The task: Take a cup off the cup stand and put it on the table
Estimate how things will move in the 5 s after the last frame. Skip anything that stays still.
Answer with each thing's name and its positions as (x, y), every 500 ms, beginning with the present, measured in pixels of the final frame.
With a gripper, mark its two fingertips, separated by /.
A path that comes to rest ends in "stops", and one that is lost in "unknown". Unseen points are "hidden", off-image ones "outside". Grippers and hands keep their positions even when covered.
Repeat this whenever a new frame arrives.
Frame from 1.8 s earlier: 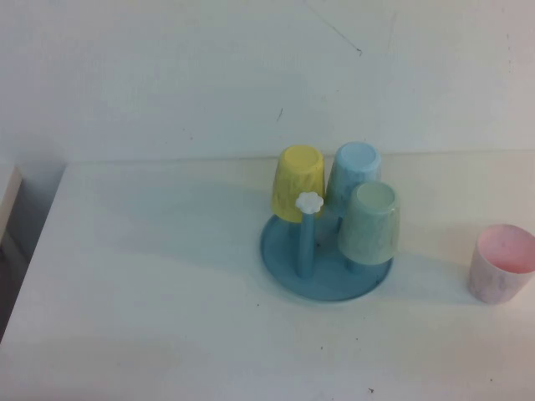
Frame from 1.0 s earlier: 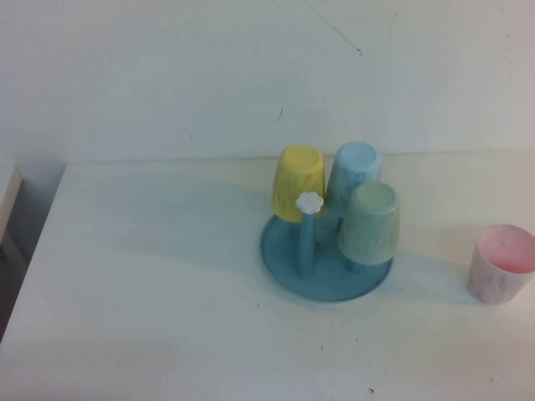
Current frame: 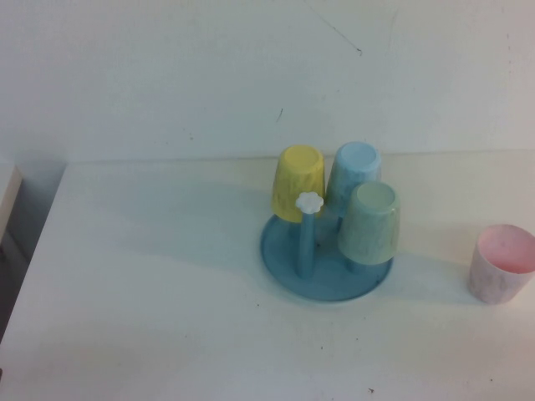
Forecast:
yellow cup: (298, 183) (298, 183) (298, 183) (298, 183) (298, 183) (298, 183) (298, 183) (293, 182) (288, 164) (291, 85) (273, 169)
robot's left gripper: outside outside (52, 347)/(52, 347) (94, 187)/(94, 187) (177, 131)/(177, 131) (237, 141)/(267, 157) (281, 138)/(322, 164) (279, 156)/(318, 182) (280, 157)/(313, 178) (267, 38)/(316, 55) (254, 129)/(310, 132)

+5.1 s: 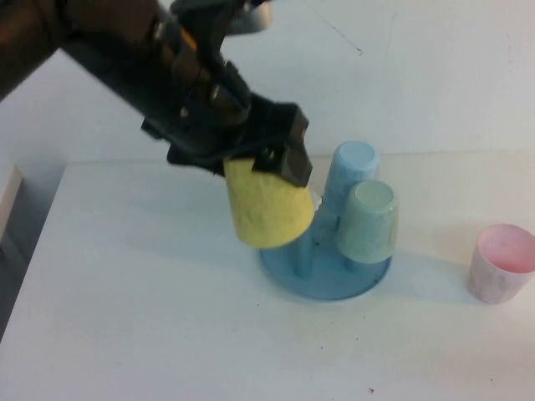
yellow cup: (267, 195) (282, 307) (288, 226) (313, 238) (318, 217) (323, 195) (323, 197) (324, 198) (316, 180) (309, 161) (309, 156)
robot's left gripper: (242, 174)/(298, 176) (259, 296)/(307, 278) (272, 226)/(303, 185) (305, 244)/(322, 197) (313, 202)/(330, 154) (310, 196)/(328, 153) (308, 192)/(329, 157) (308, 191)/(330, 159) (300, 190)/(319, 147) (300, 171)/(317, 120) (301, 167)/(317, 116)
robot's right gripper: outside outside outside (476, 333)/(495, 300) (404, 256)/(408, 230) (378, 221)/(380, 195) (370, 212)/(372, 203) (368, 208)/(370, 206) (348, 193)/(350, 185) (307, 211)/(312, 195) (297, 186)/(309, 171)

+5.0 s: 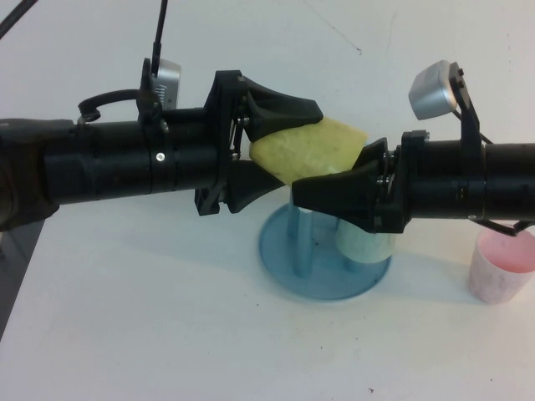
yellow cup: (309, 156) (297, 149) (297, 147) (361, 182) (442, 226) (488, 275) (482, 317) (481, 327) stops
robot's left gripper: (301, 167)/(317, 116) (296, 164)/(311, 111) (297, 161)/(313, 111) (274, 160)/(291, 115) (216, 153)/(222, 139) (160, 163)/(160, 163) (90, 153)/(90, 154) (86, 167)/(86, 167) (56, 194)/(57, 194) outside outside
robot's right gripper: (297, 186)/(309, 171) (287, 170)/(290, 166) (287, 171)/(290, 166) (289, 165)/(291, 162) (377, 237)/(379, 233) (501, 300)/(503, 297) (478, 355)/(479, 352) (471, 359)/(477, 341) (459, 316)/(470, 295) (464, 302)/(473, 286) (504, 335)/(510, 322)

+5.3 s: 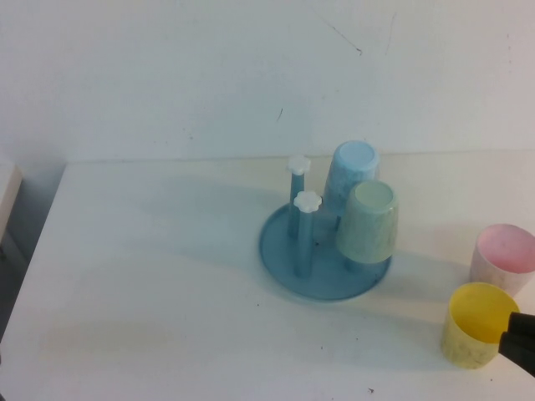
robot's left gripper: outside (4, 392)/(4, 392) (4, 393)/(4, 393) (4, 393)/(4, 393) (4, 393)/(4, 393) (4, 393)/(4, 393) (4, 394)/(4, 394) outside outside stops
robot's right gripper: (499, 342)/(505, 329) (499, 341)/(505, 329) outside outside outside outside stops

